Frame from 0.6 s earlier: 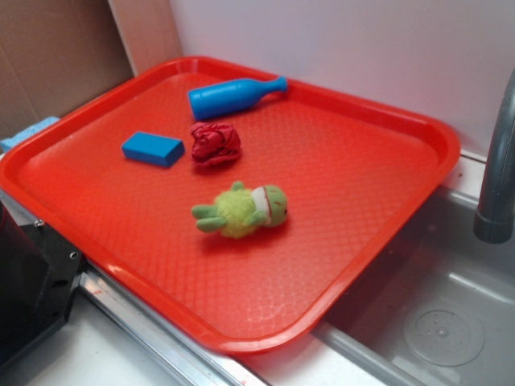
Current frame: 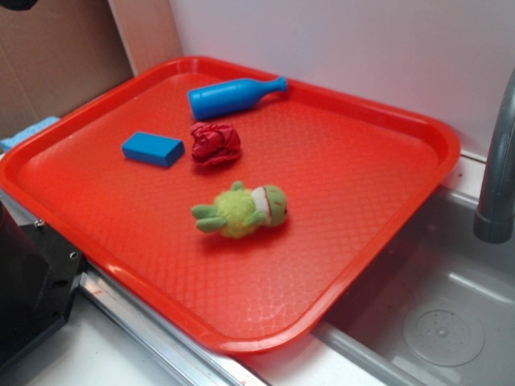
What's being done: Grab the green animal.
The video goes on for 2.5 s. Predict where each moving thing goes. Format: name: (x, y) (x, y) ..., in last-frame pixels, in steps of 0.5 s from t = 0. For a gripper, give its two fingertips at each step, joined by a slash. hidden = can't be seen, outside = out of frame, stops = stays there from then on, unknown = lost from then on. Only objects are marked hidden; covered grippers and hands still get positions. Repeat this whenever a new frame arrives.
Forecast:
green plush animal: (241, 210) (241, 210) (241, 210) (241, 209) (242, 206) (222, 172)
black robot gripper: outside (75, 35)/(48, 2) (170, 122)/(146, 68) (243, 222)/(228, 163) (244, 246)/(235, 196) (227, 212)/(217, 171)

